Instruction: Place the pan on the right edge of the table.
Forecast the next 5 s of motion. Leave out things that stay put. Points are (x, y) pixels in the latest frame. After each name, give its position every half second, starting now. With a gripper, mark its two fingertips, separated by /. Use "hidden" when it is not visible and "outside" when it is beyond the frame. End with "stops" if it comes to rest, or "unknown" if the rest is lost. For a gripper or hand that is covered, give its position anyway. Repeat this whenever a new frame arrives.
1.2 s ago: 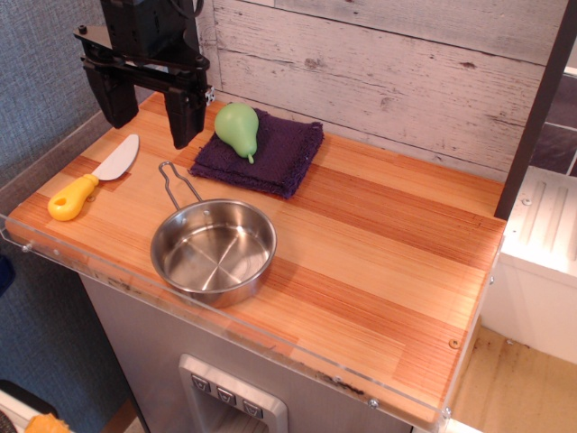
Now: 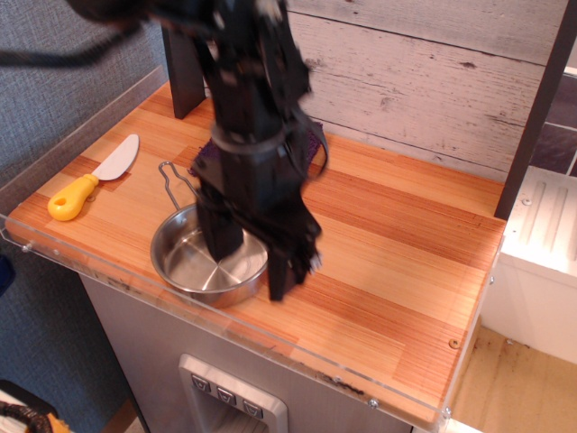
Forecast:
steel pan: (213, 250) (219, 252) (225, 255) (231, 257) (267, 251) (344, 253) (393, 264) (413, 257) stops
black robot gripper: (227, 253)/(283, 293) (239, 264)/(281, 294) (251, 274)/(279, 295) (263, 284)/(277, 296) (299, 280)/(313, 290) (368, 286)/(381, 299) (408, 302)/(420, 318) (426, 295)/(436, 318) (414, 223)/(432, 260) (239, 132)/(291, 185) (181, 158)/(254, 186)

